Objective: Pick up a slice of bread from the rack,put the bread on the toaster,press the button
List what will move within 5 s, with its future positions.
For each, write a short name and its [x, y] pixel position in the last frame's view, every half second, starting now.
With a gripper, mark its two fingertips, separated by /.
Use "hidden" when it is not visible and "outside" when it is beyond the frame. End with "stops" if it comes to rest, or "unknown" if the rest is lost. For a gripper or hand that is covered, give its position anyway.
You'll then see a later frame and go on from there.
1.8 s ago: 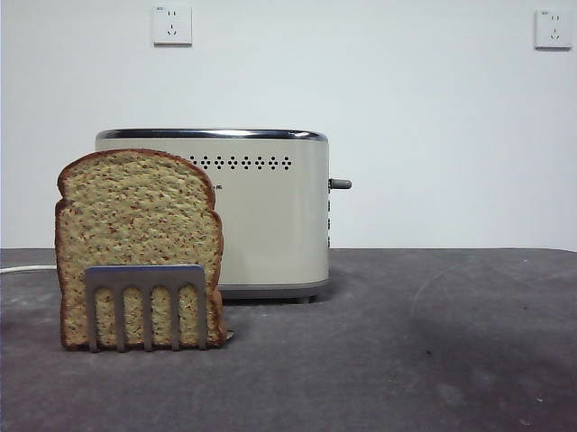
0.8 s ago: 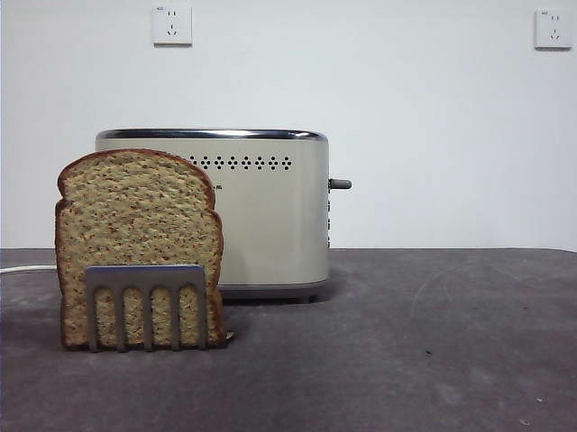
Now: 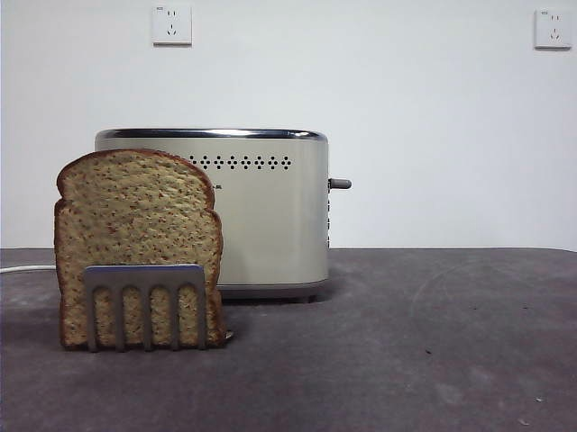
slice of multigrain bread: [140, 250] [139, 250] [137, 251] [146, 144] [188, 3] [205, 66] [208, 103] [211, 147] stops
left gripper: outside [145, 188]/[164, 184] [153, 202]/[161, 196] [162, 94]/[167, 91] outside [212, 39]/[215, 38] [219, 77]/[221, 75] [223, 96]/[226, 93] [167, 3]/[172, 0] outside outside
right gripper: outside outside outside outside outside outside outside outside [465, 10]/[468, 12] [391, 84]/[395, 86] [347, 148]/[351, 150]

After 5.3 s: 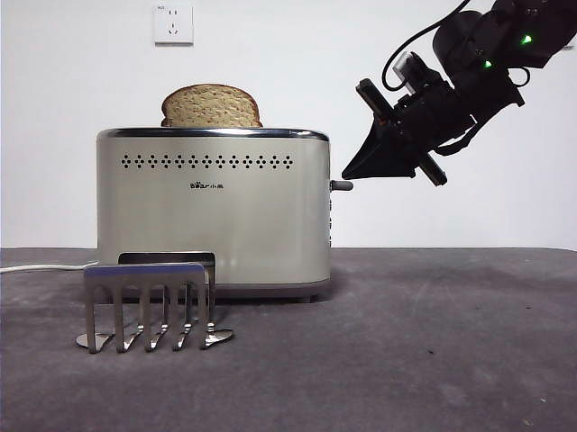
slice of multigrain bread: [211, 147] [211, 175] [210, 182] [209, 184] [209, 182] [206, 144] stops
gray toaster lever: [341, 186] [342, 213] [341, 224] [341, 228] [341, 215] [341, 184] stops
right gripper: [343, 175]/[346, 176] [340, 205]/[343, 206] [338, 216]/[342, 217] [336, 219]/[340, 220] [334, 207]/[338, 208] outside outside outside outside outside outside

